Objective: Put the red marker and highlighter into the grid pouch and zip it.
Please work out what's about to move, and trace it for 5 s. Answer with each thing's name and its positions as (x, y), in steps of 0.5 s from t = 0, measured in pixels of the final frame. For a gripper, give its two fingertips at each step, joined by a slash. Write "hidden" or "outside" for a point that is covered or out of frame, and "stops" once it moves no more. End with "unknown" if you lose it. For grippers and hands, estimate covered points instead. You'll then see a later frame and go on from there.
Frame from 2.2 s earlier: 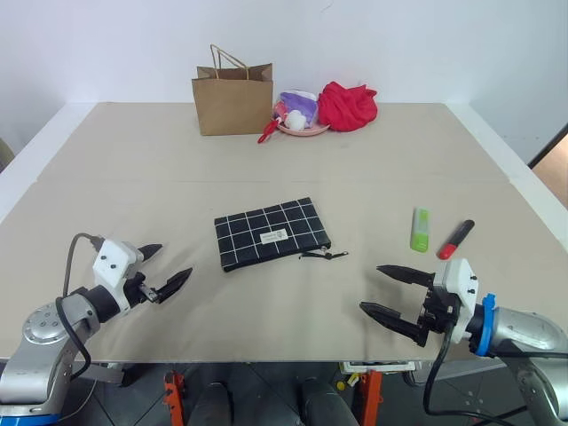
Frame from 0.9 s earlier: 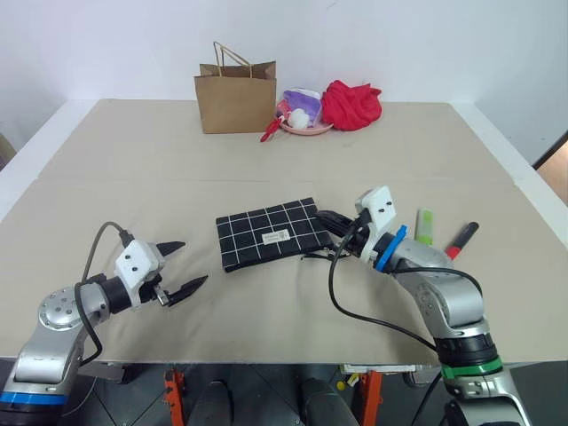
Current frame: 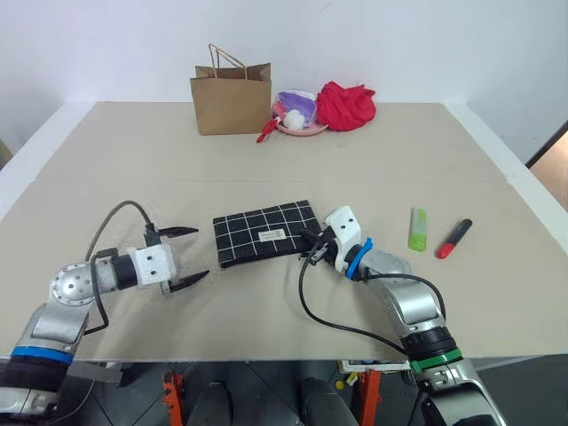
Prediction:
black grid pouch: (270, 233) (271, 232) (272, 229) (279, 227) (287, 226) (293, 224) (295, 223) (296, 223) (298, 222) (301, 221) (305, 219)
left gripper: (199, 230)/(209, 271) (230, 226)/(233, 265) (245, 238)/(244, 250) (253, 240)/(251, 245) (260, 238)/(257, 242) (264, 236)/(262, 240) (267, 235)/(264, 240) (269, 234)/(266, 239) (273, 234)/(270, 238) (277, 233)/(275, 238) (280, 233)/(278, 237)
right gripper: (303, 230)/(300, 233) (304, 230)/(301, 234) (304, 230)/(301, 234) (321, 229)/(309, 237) (343, 229)/(319, 242) (358, 228)/(327, 243) (355, 229)/(335, 238) (344, 232)/(340, 235) (326, 232)/(322, 236) (307, 233)/(304, 237) (309, 231)/(296, 244)

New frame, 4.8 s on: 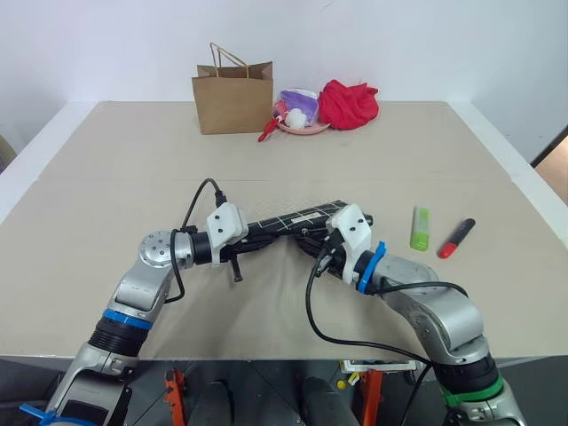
black grid pouch: (304, 220) (306, 218) (308, 225) (309, 229) (309, 230) (309, 230) (308, 230) (310, 241) (310, 244) stops
green highlighter: (420, 230) (420, 230) (420, 230) (420, 230) (418, 225) (413, 212) (408, 200) (381, 211) (369, 260) (369, 269) (364, 269)
left gripper: (280, 233)/(277, 238) (281, 233)/(279, 237) (282, 233)/(280, 237) (280, 237)/(277, 241) (280, 237)/(278, 242) (279, 237)/(277, 242) (279, 238)/(276, 242) (279, 247)/(276, 252) stops
right gripper: (298, 234)/(295, 238) (326, 227)/(297, 252) (434, 217)/(404, 222) (438, 226)/(397, 228) (432, 225)/(392, 227) (426, 219)/(399, 222) (420, 213)/(406, 217) (409, 217)/(394, 235) (401, 261)/(391, 283) (400, 271)/(390, 292) (394, 271)/(385, 291)

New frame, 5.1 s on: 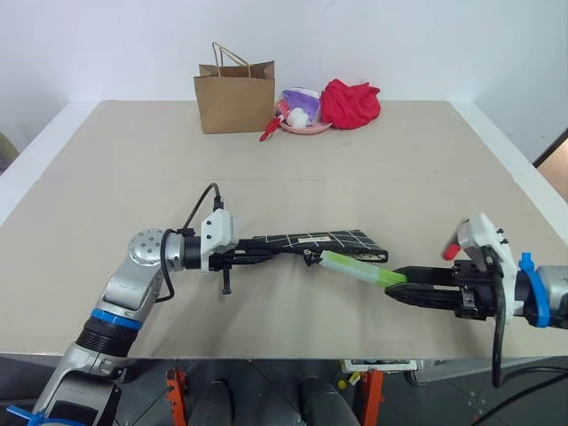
green highlighter: (363, 269) (364, 266) (353, 260) (340, 261) (334, 254) (336, 256) (337, 256) (337, 256) hidden hidden hidden
red and black marker: (456, 239) (456, 239) hidden (456, 239) (456, 239) (456, 239) (454, 237) (447, 229) (428, 239) (403, 251) (379, 263)
right gripper: (393, 271)/(384, 291) (394, 267)/(384, 286) (381, 261)/(371, 279) (367, 261)/(356, 281) (393, 248)/(373, 266) (449, 239)/(417, 245) (463, 243)/(434, 242) (453, 241)/(440, 241) (441, 247)/(430, 252) (426, 256)/(418, 267) (411, 264)/(406, 281)

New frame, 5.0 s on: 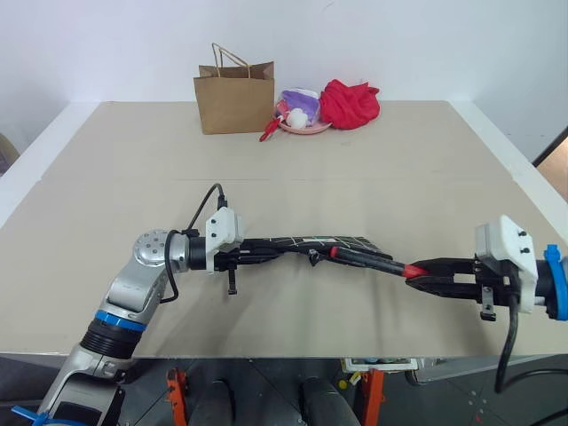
red and black marker: (379, 263) (365, 260) (348, 258) (335, 254) (326, 251) (324, 251) hidden hidden hidden hidden hidden
right gripper: (411, 264)/(406, 281) (397, 261)/(391, 277) (379, 256)/(374, 273) (364, 252)/(359, 277) (352, 251)/(348, 294) (333, 238)/(327, 279) (317, 247)/(313, 269) (305, 254)/(302, 259) (333, 250)/(330, 254) (383, 253)/(380, 258) (401, 249)/(396, 260)

